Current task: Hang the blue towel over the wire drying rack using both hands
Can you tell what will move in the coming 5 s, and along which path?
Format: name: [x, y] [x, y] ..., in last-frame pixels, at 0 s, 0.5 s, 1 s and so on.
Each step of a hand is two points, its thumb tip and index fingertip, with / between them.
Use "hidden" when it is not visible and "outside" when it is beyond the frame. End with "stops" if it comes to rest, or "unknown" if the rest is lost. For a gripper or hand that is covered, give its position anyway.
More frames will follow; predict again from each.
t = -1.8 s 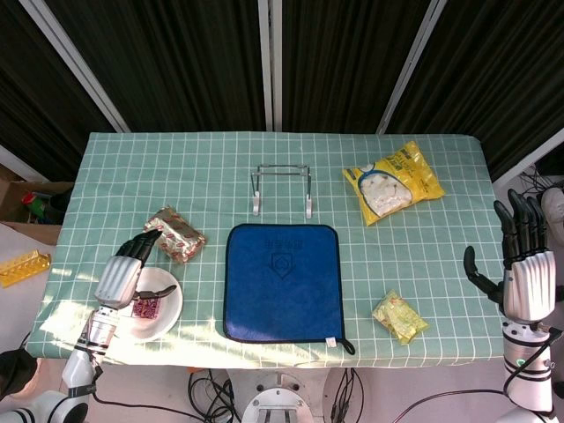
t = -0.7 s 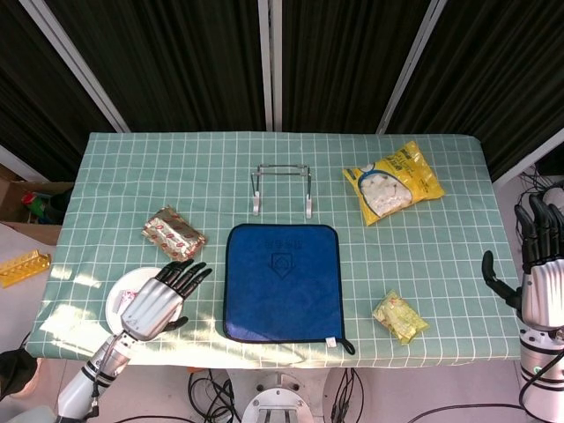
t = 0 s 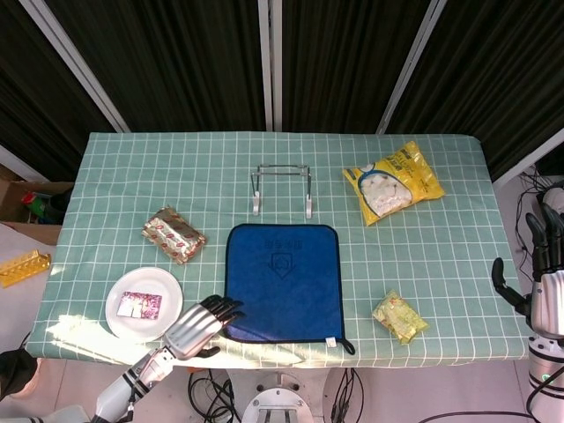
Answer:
blue towel with grey underside: [283, 284] [283, 284] [283, 284] [284, 283] [284, 282] [286, 281] [288, 279] [291, 277] [293, 274] stops
left robot hand: [219, 349]/[244, 315] [226, 344]/[244, 315] [231, 339]/[245, 317] [235, 333]/[245, 318] [239, 329]/[246, 318] [246, 323]/[253, 311] [256, 315]/[263, 300] [267, 302]/[273, 289] [276, 293]/[279, 277] [274, 280]/[277, 266] [273, 276]/[277, 262]
right robot hand: [499, 258]/[528, 214] [500, 261]/[528, 216] [495, 262]/[521, 217] [494, 262]/[520, 217] [496, 262]/[522, 218] [475, 287]/[487, 245] [441, 319]/[439, 279] [391, 332]/[383, 286] [362, 337]/[353, 290] [344, 340]/[340, 294] [332, 344]/[334, 290]

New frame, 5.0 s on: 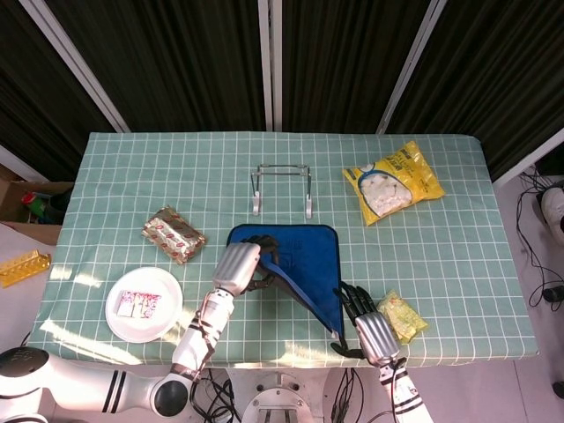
blue towel with grey underside: [293, 270] [293, 270] [293, 269] [294, 266] [296, 254] [297, 243] [294, 221] [288, 199] [282, 183] [276, 176] [273, 174]
left robot hand: [273, 276]/[277, 262] [273, 276]/[276, 262] [273, 276]/[275, 263] [270, 274]/[274, 259] [259, 266]/[264, 248] [247, 252]/[253, 229] [246, 216]/[250, 196] [241, 180]/[243, 165] [236, 157]/[237, 144] [232, 145]/[231, 134] [231, 140]/[229, 129]
right robot hand: [332, 344]/[334, 290] [336, 337]/[335, 297] [338, 330]/[335, 304] [343, 316]/[341, 302] [361, 288]/[359, 275] [368, 252]/[365, 238] [360, 217]/[357, 202] [353, 188]/[351, 173] [345, 167]/[345, 151] [337, 155]/[338, 139] [332, 147]/[334, 131]

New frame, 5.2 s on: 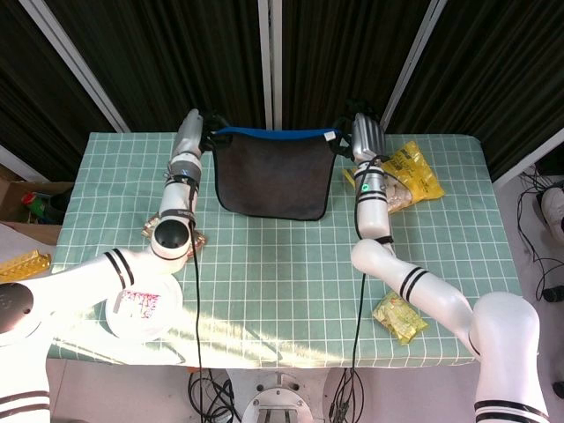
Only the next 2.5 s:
blue towel with grey underside: [273, 174] [270, 171] [268, 170] [271, 179] [273, 191] [273, 191]
left robot hand: [231, 139]/[230, 128] [225, 138]/[222, 125] [218, 134]/[209, 116] [213, 128]/[174, 83] [217, 134]/[175, 86] [220, 148]/[185, 99]
right robot hand: [331, 144]/[334, 128] [323, 139]/[328, 122] [321, 137]/[329, 114] [317, 134]/[338, 80] [330, 144]/[351, 83] [337, 161]/[354, 101]

